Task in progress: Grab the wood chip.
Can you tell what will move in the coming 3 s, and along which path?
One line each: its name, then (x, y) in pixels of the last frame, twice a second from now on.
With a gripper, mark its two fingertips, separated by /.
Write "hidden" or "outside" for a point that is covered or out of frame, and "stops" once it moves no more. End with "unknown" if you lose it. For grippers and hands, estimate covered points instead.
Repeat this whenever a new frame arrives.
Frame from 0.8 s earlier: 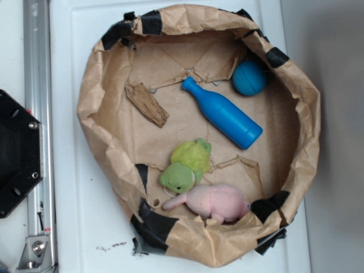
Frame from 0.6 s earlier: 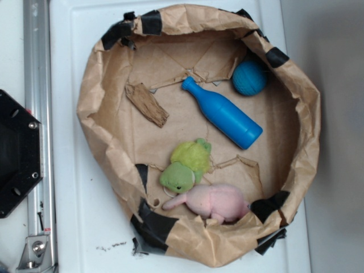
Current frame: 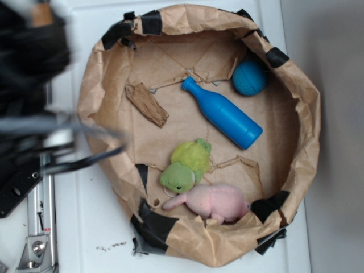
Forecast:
brown wood chip: (147, 105) (147, 105) (147, 105) (147, 105) (154, 108) (163, 112) (172, 117)
robot's right gripper: (57, 40)/(68, 113) (152, 33)/(162, 93) (164, 59)/(156, 109) (164, 59)/(156, 110) (168, 79)/(158, 123) (169, 90)/(162, 116) (200, 87)/(194, 118)

